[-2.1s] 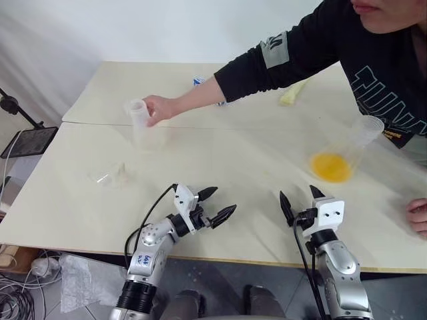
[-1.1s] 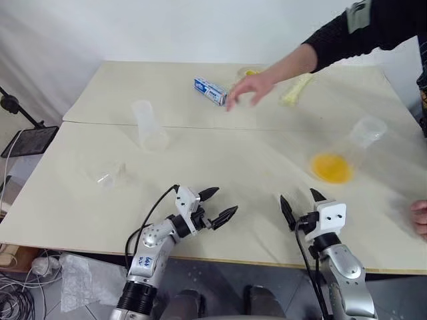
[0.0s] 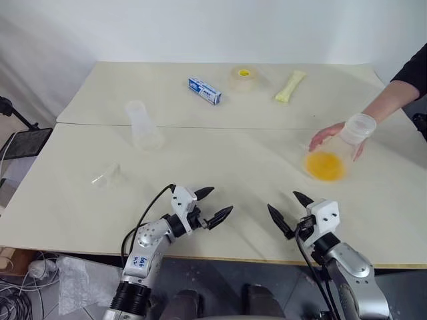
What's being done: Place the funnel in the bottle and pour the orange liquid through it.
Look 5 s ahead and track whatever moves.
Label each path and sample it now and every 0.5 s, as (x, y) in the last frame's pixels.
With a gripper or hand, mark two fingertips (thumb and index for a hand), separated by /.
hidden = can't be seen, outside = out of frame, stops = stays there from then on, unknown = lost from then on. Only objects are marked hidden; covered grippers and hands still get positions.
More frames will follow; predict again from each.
clear flask with orange liquid: (340, 150) (360, 159) (380, 175) (376, 173) (379, 173) (360, 143) (366, 149) stops
left gripper: (215, 187)/(234, 206) (213, 187)/(232, 206) (211, 187)/(229, 207) (201, 182)/(219, 200) (185, 165)/(204, 177) (176, 166)/(192, 191) (173, 173)/(190, 195) (166, 186)/(179, 213) (148, 188)/(162, 212) (134, 172)/(153, 193) (119, 146)/(144, 161)
right gripper: (268, 203)/(293, 191) (265, 203)/(290, 190) (264, 203)/(289, 189) (266, 193)/(291, 180) (272, 169)/(298, 157) (275, 191)/(296, 169) (283, 195)/(304, 174) (290, 212)/(306, 187) (295, 212)/(311, 186) (291, 205)/(307, 179) (285, 197)/(302, 171)
hand on the left: (354, 160)/(310, 151) (376, 166)/(330, 158) (406, 174)/(363, 165) (411, 168)/(373, 155) (391, 189)/(348, 164) (380, 159)/(337, 140) (408, 153)/(356, 131) outside outside outside outside

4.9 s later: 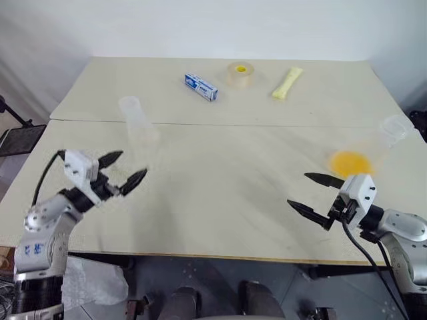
small translucent plastic bottle: (136, 125) (136, 125) (136, 125) (141, 123) (159, 115) (202, 118) (230, 160) (232, 165) stops
left gripper: (123, 151)/(147, 169) (101, 123)/(129, 128) (119, 113)/(145, 120) (126, 109)/(154, 115) (151, 101)/(170, 108) (202, 101)/(212, 115) (238, 138)/(242, 155) (240, 142)/(244, 167) (220, 145)/(227, 169) (165, 152)/(180, 172) (110, 167)/(134, 181)
right gripper: (287, 199)/(304, 174) (278, 187)/(296, 160) (275, 181)/(294, 153) (275, 182)/(295, 155) (282, 184)/(303, 156) (288, 197)/(307, 168) (290, 201)/(310, 173) (290, 201)/(311, 173) (293, 200)/(314, 171) (290, 203)/(306, 172) (286, 205)/(297, 172)

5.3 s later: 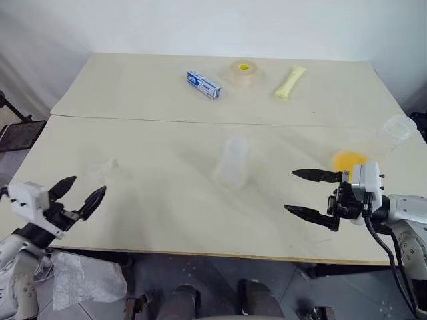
clear funnel: (95, 174) (102, 173) (110, 171) (121, 165) (129, 150) (124, 140) (110, 136) (99, 136) (93, 137) (91, 140) (90, 143)
left gripper: (77, 176)/(106, 186) (95, 170)/(114, 177) (106, 165)/(115, 168) (112, 162)/(118, 164) (108, 166)/(129, 172) (105, 160)/(134, 166) (101, 145)/(132, 148) (92, 129)/(125, 130) (94, 122)/(127, 123) (87, 128)/(121, 129) (60, 137)/(95, 139)

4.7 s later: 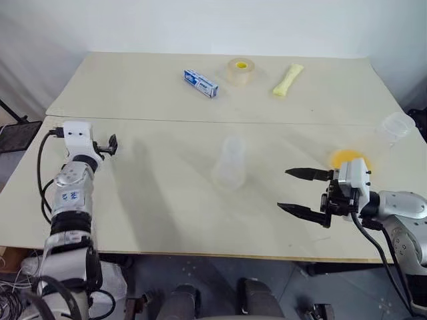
clear funnel: (90, 141) (89, 144) (88, 141) (94, 140) (102, 143) (124, 136) (168, 117) (210, 105) (215, 121) (225, 129) (222, 130)
left gripper: (81, 132)/(115, 134) (46, 141)/(81, 142) (69, 134)/(101, 138) (87, 139)/(106, 144) (99, 145)/(102, 147) (122, 140)/(125, 142) (161, 123)/(164, 127) (199, 114)/(202, 119) (209, 125)/(211, 130) (217, 127)/(216, 131) (223, 125)/(211, 141)
right gripper: (277, 203)/(285, 171) (275, 205)/(282, 172) (273, 202)/(281, 171) (275, 201)/(284, 170) (275, 201)/(284, 169) (276, 197)/(286, 166) (280, 191)/(293, 160) (282, 186)/(299, 154) (280, 189)/(298, 156) (278, 187)/(298, 154) (278, 186)/(299, 153)

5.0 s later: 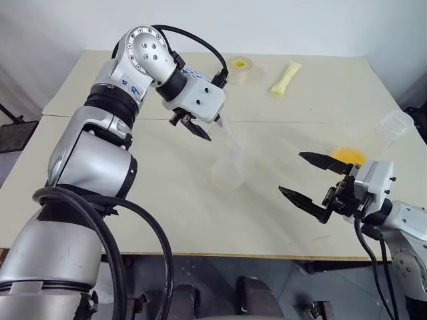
clear funnel: (222, 130) (225, 126) (229, 122) (201, 128) (177, 137) (167, 137) (161, 135) (159, 134) (161, 133) (165, 131) (175, 128)
left gripper: (223, 125)/(211, 141) (233, 116)/(214, 144) (244, 110)/(221, 143) (247, 96)/(225, 134) (218, 95)/(209, 131) (155, 116)/(165, 141) (115, 121)/(139, 137) (137, 122)/(158, 137) (149, 121)/(163, 131) (159, 129)/(161, 131) (169, 126)/(172, 128)

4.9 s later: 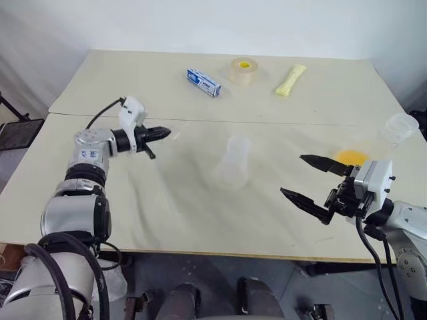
clear funnel: (175, 131) (178, 116) (195, 120) (213, 124) (222, 132) (228, 135) (234, 137) stops
left gripper: (169, 129)/(171, 131) (171, 113)/(173, 115) (187, 115)/(188, 117) (203, 117)/(204, 119) (211, 125)/(212, 127) (217, 128)/(218, 131) (225, 131)/(226, 134) (214, 123)/(216, 133) (190, 108)/(193, 129) (179, 110)/(183, 140) (184, 127)/(186, 158)
right gripper: (280, 188)/(299, 156) (284, 191)/(300, 157) (284, 191)/(301, 157) (284, 191)/(301, 158) (283, 192)/(301, 160) (282, 191)/(301, 160) (280, 194)/(300, 163) (288, 190)/(312, 162) (302, 183)/(332, 159) (323, 172)/(360, 156) (348, 152)/(384, 144)

